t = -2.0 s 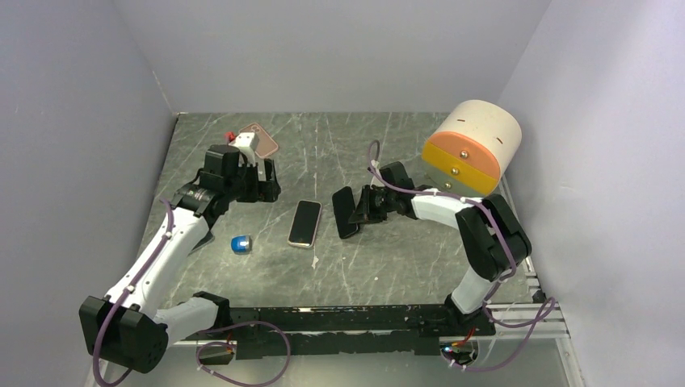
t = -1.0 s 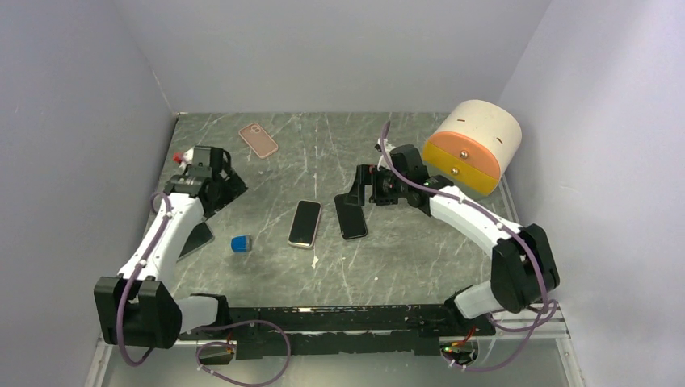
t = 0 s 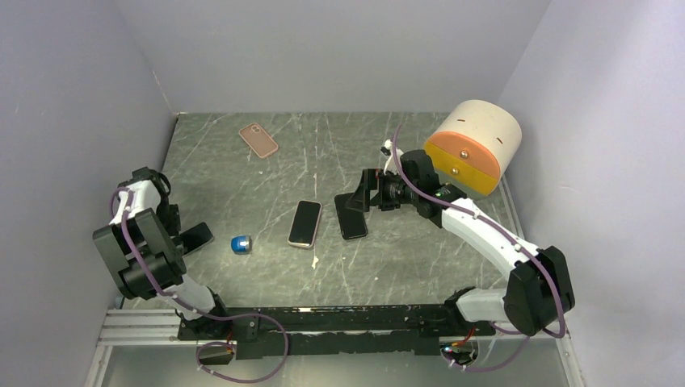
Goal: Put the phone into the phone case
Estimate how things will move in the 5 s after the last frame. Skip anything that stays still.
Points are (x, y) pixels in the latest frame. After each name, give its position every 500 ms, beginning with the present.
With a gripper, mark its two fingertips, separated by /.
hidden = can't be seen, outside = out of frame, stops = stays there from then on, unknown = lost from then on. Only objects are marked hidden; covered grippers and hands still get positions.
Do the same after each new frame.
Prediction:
slim black phone: (193, 239) (193, 239) (194, 239) (196, 238) (197, 238) (197, 238) (197, 238) (197, 239) (203, 233) (217, 216) (233, 199)
robot's left gripper: (180, 254)/(176, 229) (183, 256)/(177, 233) (185, 254)/(179, 235) (187, 249)/(186, 233) (200, 238)/(205, 219) (194, 245)/(198, 219) (184, 258)/(186, 232) (185, 257)/(187, 231) (189, 250)/(192, 229) (204, 223)/(210, 202) (223, 206)/(231, 187)
robot's right gripper: (347, 204)/(369, 203) (346, 205)/(368, 203) (346, 206)/(368, 204) (345, 204)/(367, 203) (346, 204)/(368, 204) (348, 206)/(370, 205) (347, 207)/(369, 206) (348, 209)/(370, 208) (346, 208)/(366, 209) (301, 202)/(321, 201) (273, 195)/(283, 194)

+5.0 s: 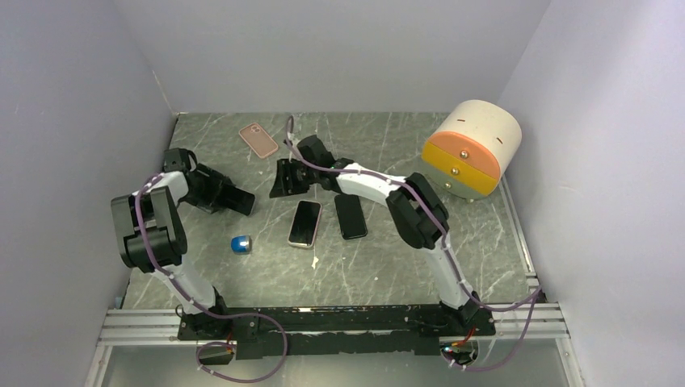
slim black phone: (234, 198) (242, 197) (245, 197) (251, 193) (265, 180) (287, 156) (306, 157) (312, 156) (318, 155) (318, 155) (321, 165)
pink phone case: (258, 140) (258, 140) (258, 140) (258, 140) (258, 140) (258, 140) (258, 140) (258, 140) (258, 140) (257, 144) (255, 165)
robot's left gripper: (225, 205)/(233, 186) (234, 203)/(244, 185) (238, 202)/(248, 185) (238, 203)/(249, 184) (229, 181)/(243, 159) (226, 161)/(236, 146) (243, 156)/(251, 144) (247, 152)/(253, 142) (251, 156)/(255, 151) (249, 160)/(254, 156) (254, 173)/(254, 173)
robot's right gripper: (270, 197)/(280, 195) (262, 202)/(272, 200) (263, 204)/(269, 203) (264, 204)/(265, 204) (288, 191)/(289, 191) (304, 168)/(305, 168) (323, 172)/(324, 172) (328, 171)/(329, 171) (334, 171)/(335, 171) (334, 171)/(335, 171) (336, 181)/(337, 181)

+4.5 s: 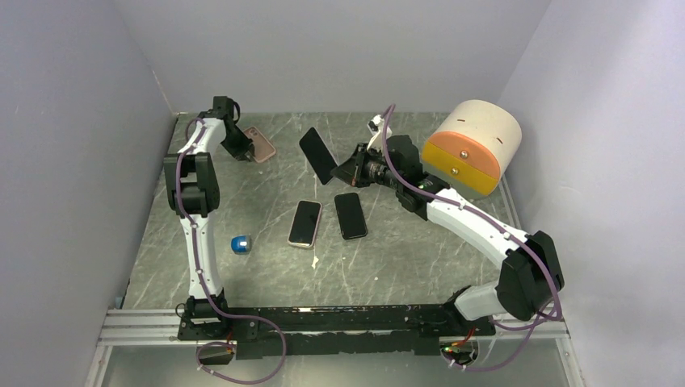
slim black phone: (318, 155) (321, 165) (322, 170) (314, 177) (299, 188) (270, 192) (260, 192) (256, 193) (251, 195) stops
pink phone case: (257, 144) (255, 166) (254, 189) (254, 199) stops
robot's left gripper: (250, 160)/(254, 156) (254, 176)/(254, 176) (251, 201)/(251, 201) (247, 221)/(257, 211) (224, 201)/(238, 182) (215, 200)/(224, 186) (220, 202)/(226, 191) (226, 199)/(229, 193) (228, 198)/(230, 193) stops
robot's right gripper: (334, 172)/(335, 172) (336, 182)/(337, 182) (337, 186)/(338, 186) (332, 192)/(333, 192) (313, 201)/(315, 201) (283, 203)/(284, 203) (274, 204)/(275, 204) (270, 205)/(271, 205) (266, 208)/(267, 208) stops

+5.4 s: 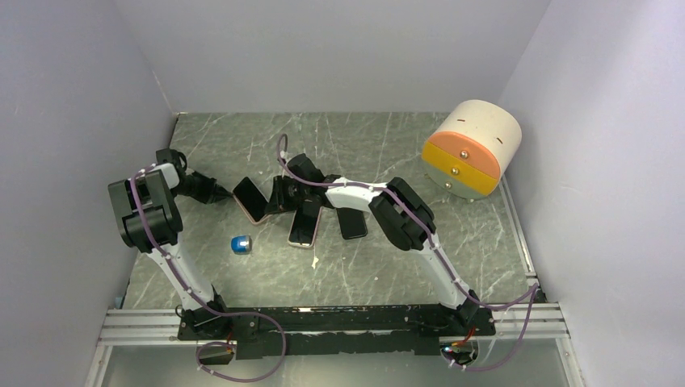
robot's left gripper: (232, 196)/(232, 194) (238, 202)/(240, 196) (239, 205)/(243, 196) (238, 208)/(244, 199) (243, 209)/(247, 201) (243, 208)/(246, 203) (244, 210)/(249, 201) stops
robot's right gripper: (266, 213)/(270, 213) (268, 217)/(279, 217) (272, 196)/(280, 196) (270, 201)/(273, 201) (266, 202)/(269, 201) (259, 203)/(270, 202) (254, 201)/(268, 203) (253, 193)/(265, 201) (255, 193)/(262, 200) (256, 196)/(262, 202) (258, 199)/(261, 201)

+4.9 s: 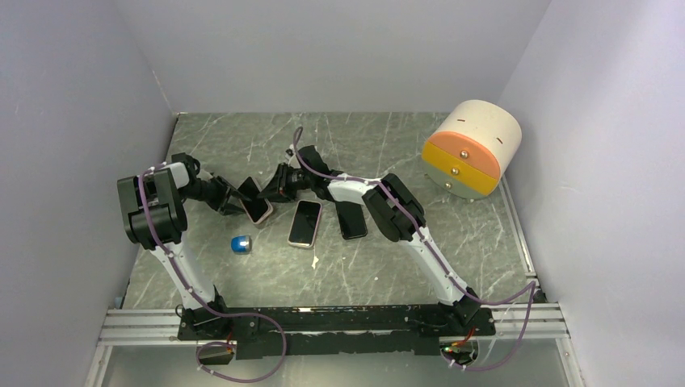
slim black phone: (255, 200) (255, 202) (256, 202) (256, 203) (263, 198) (278, 184) (288, 181) (291, 181) (293, 175) (297, 169) (302, 172)
pink phone case: (255, 201) (256, 203) (256, 203) (256, 204) (263, 199) (278, 185) (288, 181) (291, 181) (293, 175) (297, 169) (302, 172)
robot's left gripper: (247, 211)/(251, 200) (248, 212)/(252, 203) (248, 213)/(253, 204) (248, 214)/(253, 205) (249, 214)/(254, 204) (244, 189)/(253, 169) (272, 170)/(275, 155) (279, 168)/(280, 157) (285, 165)/(285, 160) (297, 168)/(297, 166) (302, 169)/(302, 168)
robot's right gripper: (258, 199)/(261, 201) (259, 201)/(263, 204) (258, 201)/(263, 205) (262, 205)/(264, 206) (262, 209)/(263, 209) (274, 187)/(275, 188) (297, 192)/(297, 193) (297, 187)/(298, 188) (300, 185)/(301, 185) (303, 178)/(304, 178) (305, 187)/(309, 189)

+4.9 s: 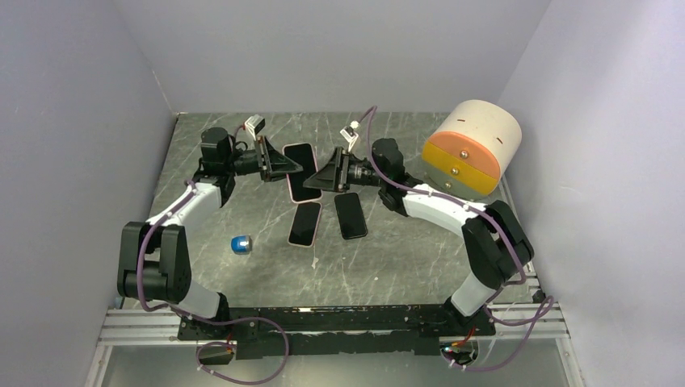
slim black phone: (302, 172) (301, 173) (300, 176) (304, 183) (313, 192) (314, 194) (315, 193) (315, 188) (314, 183) (315, 179) (317, 176)
pink phone case: (302, 172) (301, 173) (300, 176) (304, 183) (313, 192) (314, 194) (315, 193) (315, 188) (314, 183) (315, 179) (317, 176)
robot's left gripper: (302, 169)/(302, 168) (299, 171)/(300, 170) (299, 172)/(299, 171) (304, 180)/(305, 180) (314, 190)/(314, 189) (314, 190)/(315, 190) (316, 192)/(317, 191) (317, 183)/(317, 183) (316, 183)/(317, 181) (313, 192)/(316, 190) (313, 196)/(313, 196)
robot's right gripper: (304, 184)/(309, 186) (310, 198)/(310, 198) (310, 198)/(311, 199) (320, 179)/(327, 183) (321, 169)/(324, 170) (325, 170)/(325, 170) (322, 173)/(329, 172) (322, 183)/(325, 183) (322, 181)/(322, 181) (324, 175)/(324, 175) (326, 175)/(327, 175)

